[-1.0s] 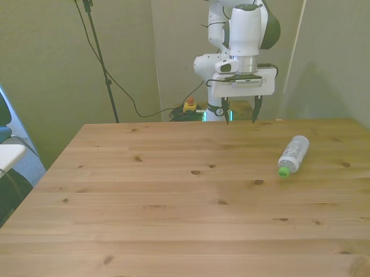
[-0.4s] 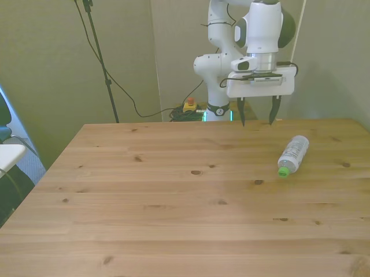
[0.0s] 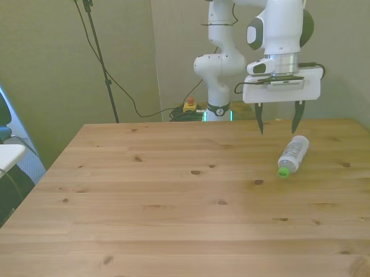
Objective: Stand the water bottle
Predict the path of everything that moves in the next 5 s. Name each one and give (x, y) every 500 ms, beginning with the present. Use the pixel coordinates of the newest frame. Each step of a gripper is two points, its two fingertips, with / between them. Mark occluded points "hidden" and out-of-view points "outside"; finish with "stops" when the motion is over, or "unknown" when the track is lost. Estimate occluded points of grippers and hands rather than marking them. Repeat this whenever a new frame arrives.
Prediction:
plastic bottle with green cap: (294, 155) (294, 155) (294, 155) (293, 155) (292, 155) (291, 155) (288, 151) (286, 140) (267, 134) (223, 159) (204, 168)
gripper: (264, 131)/(292, 131) (271, 148)/(301, 150) (269, 161)/(299, 165) (271, 170)/(301, 175) (271, 170)/(300, 175) (275, 170)/(293, 173) (278, 169)/(286, 170) (271, 142)/(280, 144) (255, 128)/(263, 129) (210, 136)/(217, 140) (188, 133)/(193, 139)

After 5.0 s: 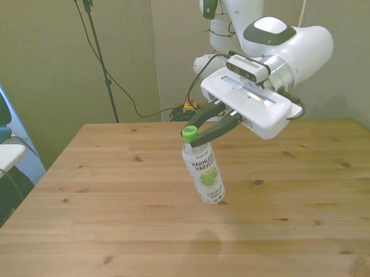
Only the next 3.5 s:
plastic bottle with green cap: (204, 168) (210, 200) (213, 227) stops
gripper: (188, 133)/(193, 139) (197, 159)/(203, 167) (204, 190)/(209, 200) (202, 191)/(208, 200) (197, 187)/(208, 207) (199, 167)/(219, 199) (249, 123)/(284, 144) (266, 97)/(298, 107)

